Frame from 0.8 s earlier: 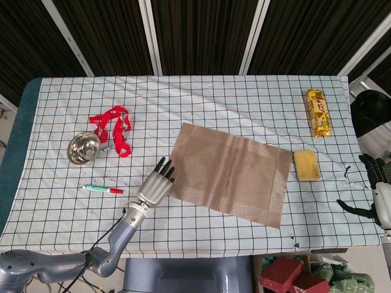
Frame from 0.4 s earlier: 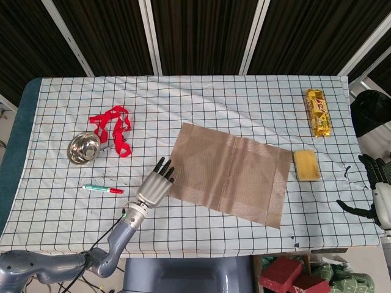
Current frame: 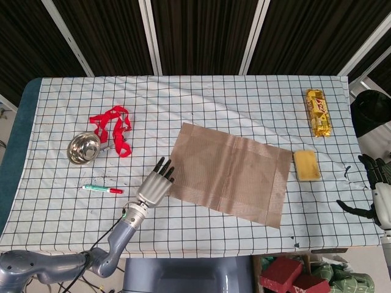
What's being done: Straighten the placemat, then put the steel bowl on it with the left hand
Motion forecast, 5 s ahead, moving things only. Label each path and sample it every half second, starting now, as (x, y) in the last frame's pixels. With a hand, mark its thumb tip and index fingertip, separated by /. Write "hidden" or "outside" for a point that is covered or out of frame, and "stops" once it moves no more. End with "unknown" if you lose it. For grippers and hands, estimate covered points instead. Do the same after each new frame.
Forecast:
brown woven placemat: (230, 174) (229, 174) (224, 176) (217, 180) (205, 189) (194, 197) (199, 198) stops
left robot hand: (169, 186)/(173, 179) (169, 186)/(173, 180) (163, 184)/(167, 178) (156, 192)/(160, 186) (145, 212)/(149, 206) (134, 219)/(139, 213) (147, 233)/(151, 227) (125, 239)/(147, 204) (91, 195)/(96, 167) (79, 175)/(81, 148) (90, 169)/(93, 147)

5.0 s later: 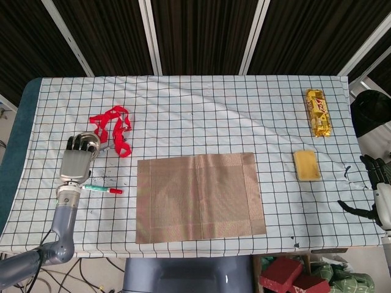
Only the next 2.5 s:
steel bowl: (84, 148) (84, 148) (93, 145) (117, 148) (159, 165) (185, 183)
left robot hand: (90, 169)/(93, 147) (90, 156)/(89, 142) (90, 153)/(87, 140) (107, 153)/(104, 140) (146, 167)/(146, 153) (174, 183)/(179, 171)

